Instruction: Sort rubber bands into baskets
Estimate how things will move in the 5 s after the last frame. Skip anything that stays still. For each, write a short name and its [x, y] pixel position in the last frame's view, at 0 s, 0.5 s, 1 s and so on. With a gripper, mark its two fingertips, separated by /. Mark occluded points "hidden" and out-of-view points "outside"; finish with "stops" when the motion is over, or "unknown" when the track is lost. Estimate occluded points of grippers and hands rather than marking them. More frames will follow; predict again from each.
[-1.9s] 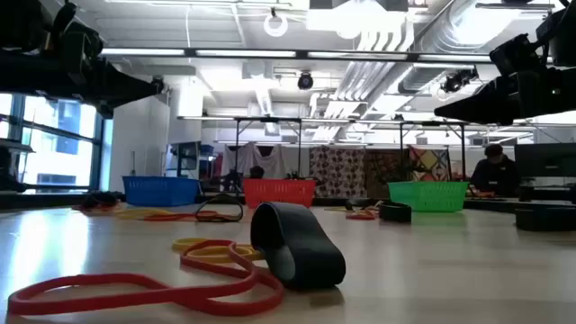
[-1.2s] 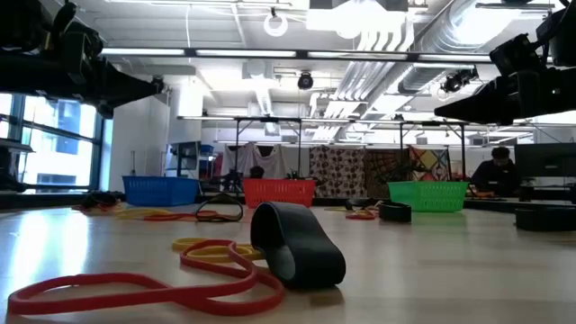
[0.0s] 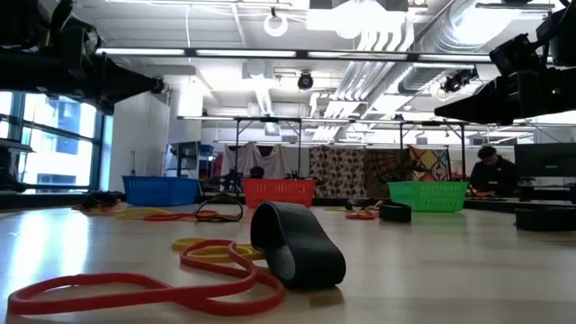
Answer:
robot's left gripper: [157, 83]/[157, 83] [157, 68]/[157, 68] [156, 62]/[156, 62] [172, 79]/[172, 79] [175, 98]/[175, 98] [197, 105]/[197, 105] [218, 153]/[218, 153] [210, 190]/[208, 189] [184, 207]/[182, 208] [180, 210]/[178, 211] [181, 223]/[180, 224]

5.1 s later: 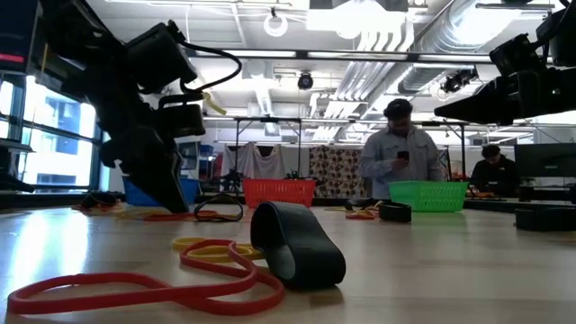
yellow rubber band: [145, 213] [147, 213] [170, 196] [214, 170] [263, 143] [268, 147] [267, 145] [268, 149] [269, 163] [269, 177] hidden
robot's left gripper: [183, 224]/[181, 224] [184, 216]/[184, 216] [203, 181]/[203, 181] [227, 134]/[227, 134] [258, 116]/[258, 116] [268, 130]/[268, 130] [273, 127]/[273, 127] [278, 130]/[278, 130] [275, 153]/[275, 153] [276, 169]/[276, 169] [275, 193]/[275, 193]

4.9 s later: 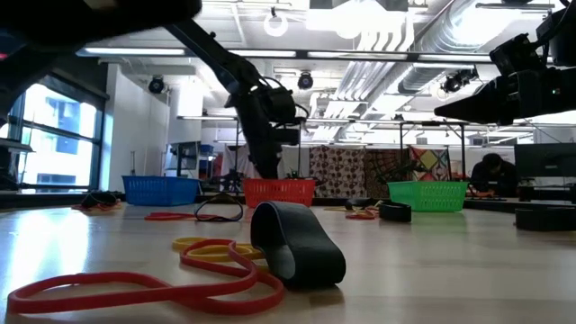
robot's left gripper: [275, 192]/[275, 192] [273, 193]/[273, 193] [267, 198]/[267, 198] [264, 197]/[264, 198] [267, 193]/[267, 194] [271, 184]/[272, 185] [288, 158]/[288, 158] [268, 134]/[268, 134] [243, 132]/[243, 132] [232, 132]/[232, 132] [235, 124]/[235, 124]

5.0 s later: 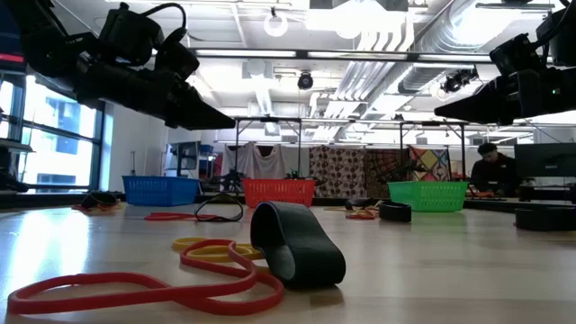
robot's right gripper: [436, 113]/[436, 113] [436, 113]/[436, 113] [436, 100]/[436, 100] [434, 110]/[434, 110] [424, 99]/[424, 99] [435, 109]/[435, 109] [527, 112]/[527, 112] outside outside outside outside

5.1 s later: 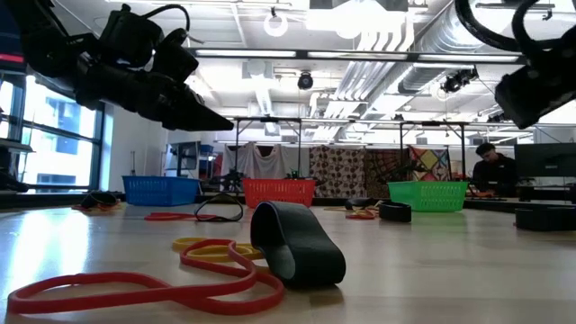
wide black rubber band: hidden hidden hidden hidden [518, 206] [383, 169] [407, 148] [422, 174] hidden hidden hidden
robot's right gripper: outside outside outside outside [452, 190]/[452, 190] [360, 157]/[360, 157] [397, 134]/[397, 134] [418, 172]/[418, 172] [417, 185]/[417, 185] [412, 178]/[418, 177] [405, 139]/[408, 140]

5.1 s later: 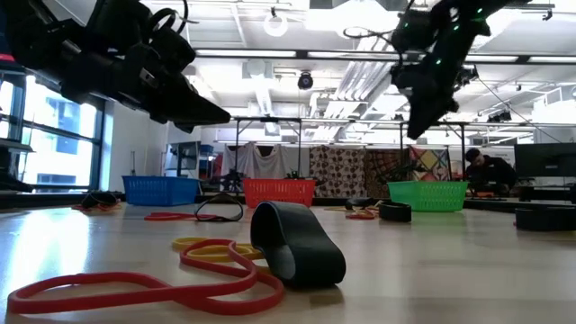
robot's right gripper: [411, 138]/[414, 139] [497, 152]/[499, 153] [534, 188]/[533, 190] [536, 209]/[537, 210] [527, 222]/[528, 222] [514, 218]/[514, 218] [492, 201]/[492, 201] [505, 208]/[505, 208] [536, 204]/[536, 205] [558, 225]/[554, 223] [560, 225]/[560, 225]

